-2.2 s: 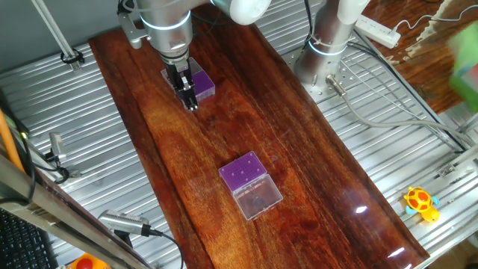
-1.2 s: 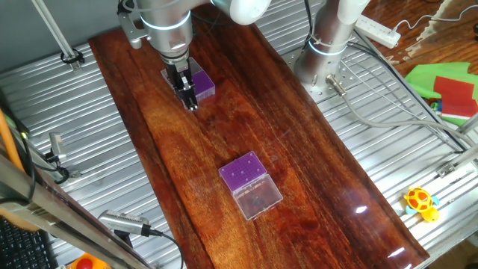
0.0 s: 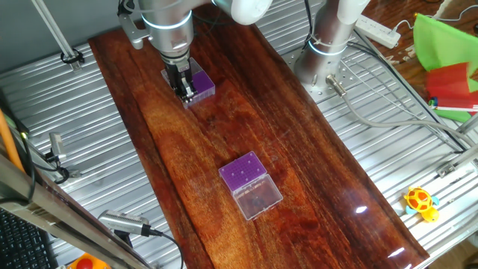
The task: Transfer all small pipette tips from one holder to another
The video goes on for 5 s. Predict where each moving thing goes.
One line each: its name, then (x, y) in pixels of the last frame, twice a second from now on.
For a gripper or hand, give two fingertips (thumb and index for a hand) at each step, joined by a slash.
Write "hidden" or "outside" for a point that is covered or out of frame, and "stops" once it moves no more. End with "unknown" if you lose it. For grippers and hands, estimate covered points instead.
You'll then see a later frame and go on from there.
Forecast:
green flag: (447, 48) (440, 53) (432, 66) (432, 68) stops
hand on the right: outside outside outside outside outside outside outside (433, 28)/(429, 37) (410, 28)/(404, 37) (402, 29)/(394, 37) (407, 29)/(397, 37)
gripper: (186, 103)/(183, 98) (185, 100)/(185, 100) (185, 100)/(185, 100) (185, 100)/(185, 100) (185, 100)/(185, 100) (185, 100)/(185, 100) (185, 100)/(185, 100) (185, 99)/(185, 99) (185, 99)/(185, 99) (185, 103)/(185, 103) (199, 128)/(199, 128)

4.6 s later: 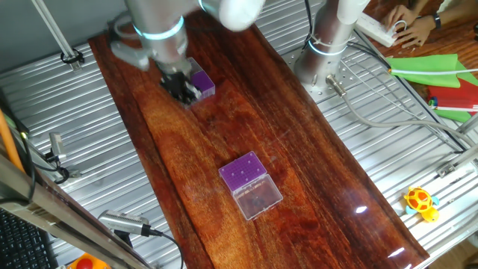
hand on the right: (402, 29)/(393, 37) (408, 29)/(398, 37) (412, 29)/(402, 37) outside outside outside outside outside outside outside outside
gripper: (187, 107)/(187, 107) (201, 132)/(201, 132) (206, 138)/(206, 138) (208, 142)/(208, 142) (218, 155)/(212, 153) (219, 164)/(213, 161) (224, 168)/(218, 165) (226, 169)/(221, 165) stops

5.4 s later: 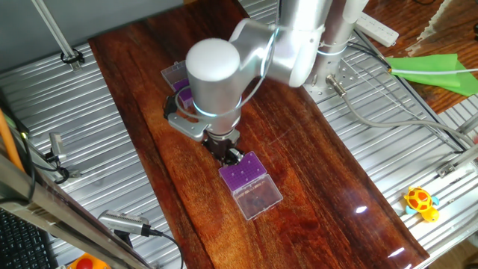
small clear pipette tip: (223, 166) (219, 155) (215, 150) (212, 145) (209, 133) (207, 114) (202, 96) (196, 87) (191, 78) (186, 69) (188, 71)
green flag: (432, 71) (432, 71) (429, 69) (427, 66) (423, 62) (416, 53) (416, 53) (415, 42) (413, 32) (412, 21) (407, 24)
gripper: (226, 164)/(225, 163) (220, 153)/(220, 153) (212, 138)/(211, 137) (212, 139)/(211, 138) (213, 138)/(212, 137) (208, 112)/(208, 112) (202, 94)/(202, 93) (202, 92)/(201, 91) (194, 74)/(193, 74) (187, 68)/(186, 68) (190, 70)/(190, 70)

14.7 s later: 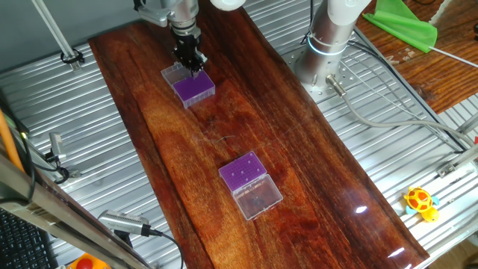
gripper: (194, 76)/(194, 75) (194, 75)/(194, 75) (196, 76)/(191, 74) (195, 78)/(191, 76) (197, 94)/(192, 92) (197, 97)/(195, 96) (196, 96)/(196, 96) (201, 107)/(198, 106) (211, 135)/(206, 132) (210, 139)/(209, 138) (219, 153)/(219, 153)

